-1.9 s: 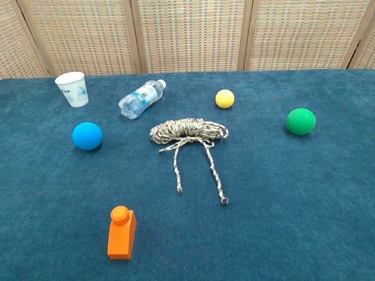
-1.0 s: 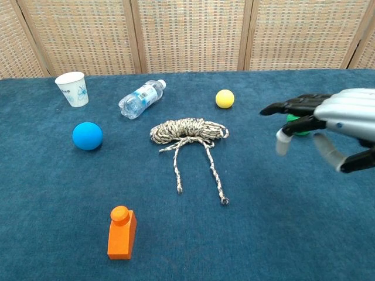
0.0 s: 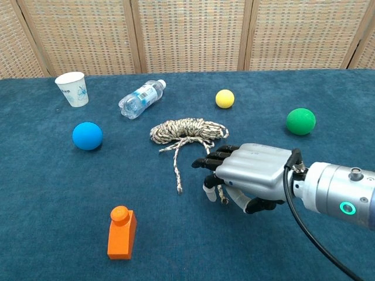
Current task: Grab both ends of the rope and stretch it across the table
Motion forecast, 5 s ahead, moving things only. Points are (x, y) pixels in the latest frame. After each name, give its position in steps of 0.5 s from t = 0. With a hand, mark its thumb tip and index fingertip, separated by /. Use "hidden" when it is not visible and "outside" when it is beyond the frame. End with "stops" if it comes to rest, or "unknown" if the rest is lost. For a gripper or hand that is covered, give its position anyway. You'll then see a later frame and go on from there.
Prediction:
left robot hand: outside outside outside outside outside outside outside outside outside (74, 148)/(107, 110) (119, 156)/(147, 129)
right robot hand: (229, 188)/(213, 199) (251, 181)/(239, 191) (268, 166)/(248, 151) (258, 181)/(250, 164) (254, 183)/(248, 169) (253, 186)/(247, 172) (249, 185)/(245, 175) (247, 182)/(246, 176) (243, 174)/(242, 168) (248, 158)/(245, 152) (251, 150)/(249, 144)

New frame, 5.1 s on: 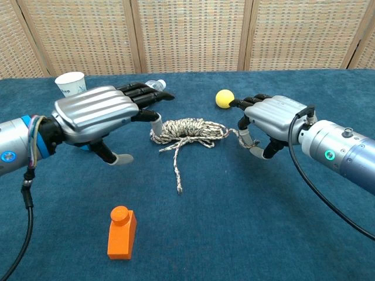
speckled rope bundle: (191, 135) (191, 135) (191, 135) (191, 135) (191, 135) (191, 135) (190, 133) (189, 132) (179, 145) (170, 138) (168, 138)
left robot hand: (131, 159)/(158, 133) (154, 175)/(175, 160) (165, 183)/(182, 172) (173, 191)/(187, 183) (176, 191)/(184, 187) (175, 188)/(180, 186) (172, 180)/(176, 179) (124, 140)/(129, 138) (42, 107)/(47, 105) (17, 110)/(22, 109) (5, 124)/(28, 97)
right robot hand: (252, 149)/(249, 143) (250, 148)/(247, 143) (251, 150)/(249, 145) (253, 149)/(250, 144) (254, 149)/(251, 143) (253, 149)/(250, 144) (253, 148)/(250, 142) (260, 135)/(257, 130) (294, 124)/(291, 119) (335, 124)/(332, 118) (353, 132)/(336, 109)

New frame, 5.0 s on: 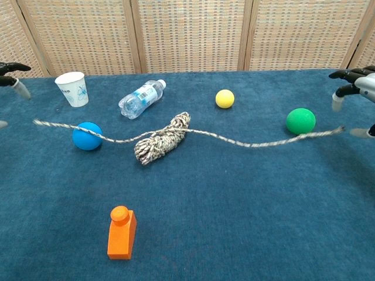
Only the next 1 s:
right robot hand: (353, 132)/(336, 109) (372, 118)/(353, 43) outside

